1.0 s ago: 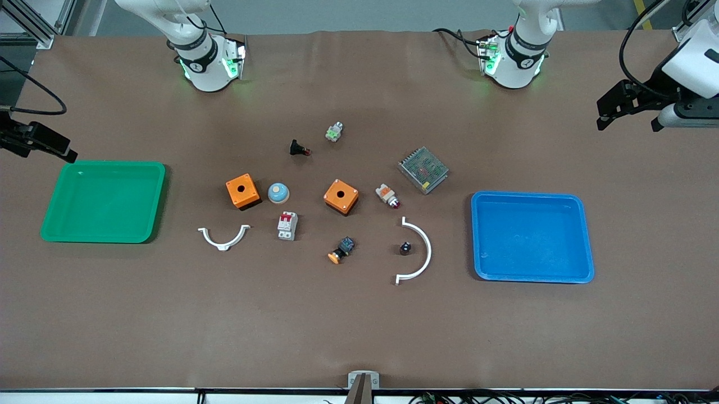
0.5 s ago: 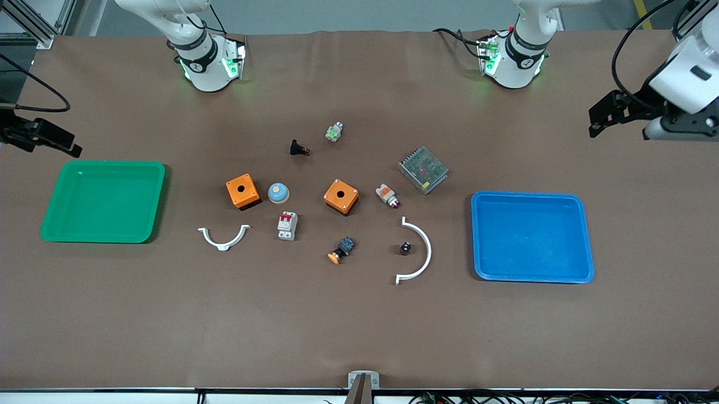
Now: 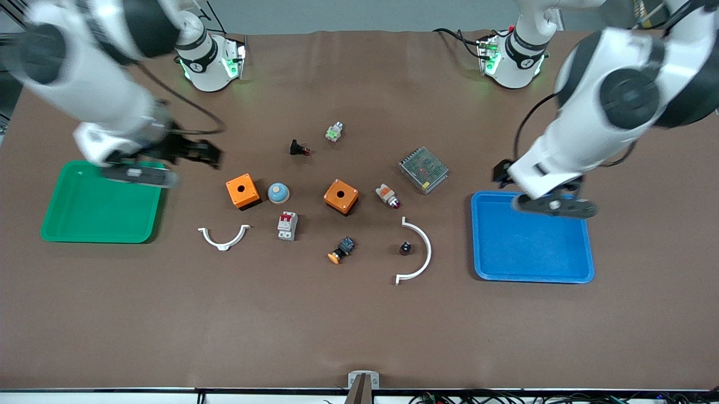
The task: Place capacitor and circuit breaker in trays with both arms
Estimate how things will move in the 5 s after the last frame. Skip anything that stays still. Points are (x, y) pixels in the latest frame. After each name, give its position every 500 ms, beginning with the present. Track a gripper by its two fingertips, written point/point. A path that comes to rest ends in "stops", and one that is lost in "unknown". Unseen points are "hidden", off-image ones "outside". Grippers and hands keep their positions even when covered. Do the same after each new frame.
white and red circuit breaker: (288, 226) (288, 226) (288, 226) (288, 226) (280, 224) (251, 217) (117, 198) (49, 205) (64, 217) (88, 217) (96, 213)
small black capacitor: (406, 248) (406, 248) hidden hidden hidden hidden hidden hidden hidden hidden (530, 235)
robot's left gripper: (502, 185)/(545, 190) (432, 222)/(467, 222) (388, 240)/(411, 239) (393, 247)/(412, 245) (397, 248)/(411, 248) (401, 251)/(412, 250) (430, 262)/(442, 260) (513, 247)/(525, 245) (528, 237)/(538, 235) (530, 250)/(556, 246) (579, 221)/(620, 213)
robot's right gripper: (178, 161)/(217, 165) (263, 199)/(295, 205) (262, 217)/(292, 224) (271, 221)/(300, 225) (284, 223)/(297, 225) (258, 210)/(272, 212) (102, 191)/(118, 191) (24, 202)/(40, 201) (52, 218)/(66, 217) (81, 214)/(93, 213) (90, 210)/(101, 210)

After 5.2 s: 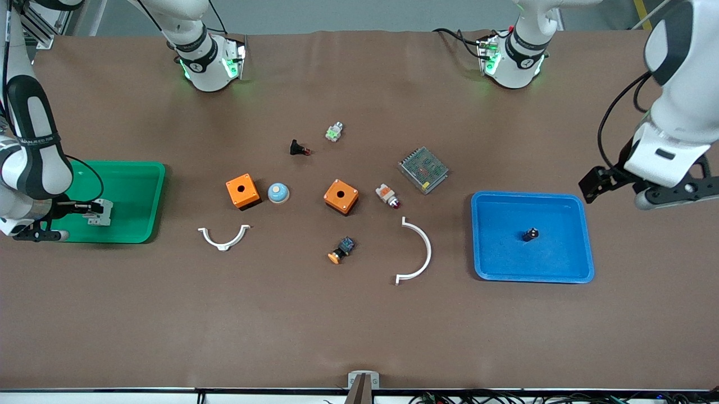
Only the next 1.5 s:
robot's left gripper: (588, 200)/(633, 192) (612, 160)/(660, 158) (608, 138)/(657, 138) (609, 131)/(660, 130)
robot's right gripper: (89, 209)/(101, 209) (83, 203)/(97, 204) (45, 191)/(76, 193) (34, 147)/(74, 151)

